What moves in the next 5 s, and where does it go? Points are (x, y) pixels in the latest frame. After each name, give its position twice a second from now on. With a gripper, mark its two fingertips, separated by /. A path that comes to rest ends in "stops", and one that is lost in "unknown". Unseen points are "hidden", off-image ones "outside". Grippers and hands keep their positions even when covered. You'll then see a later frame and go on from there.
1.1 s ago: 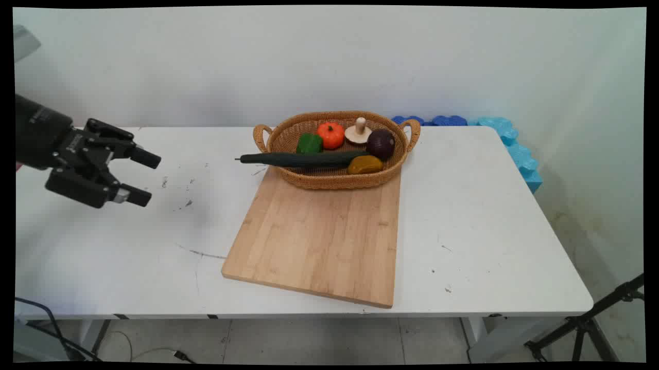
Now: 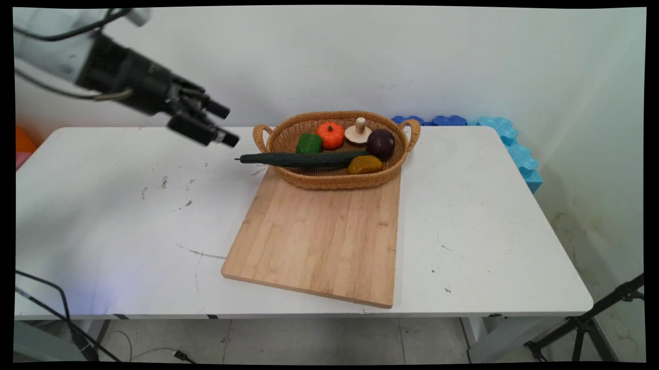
long dark green cucumber: (305, 159) (305, 159) (305, 159) (305, 159) (305, 159) (308, 158) (311, 150) (309, 130) (296, 148) (277, 195) (276, 225)
black robot gripper: (237, 142)/(228, 113) (275, 129)/(260, 103) (298, 139)/(286, 117) (314, 155)/(306, 136) (321, 164)/(316, 149) (322, 163)/(319, 151) (324, 153)/(322, 142) (322, 135)/(322, 124) (304, 154)/(308, 141) (280, 201)/(288, 186) (280, 232)/(289, 216)

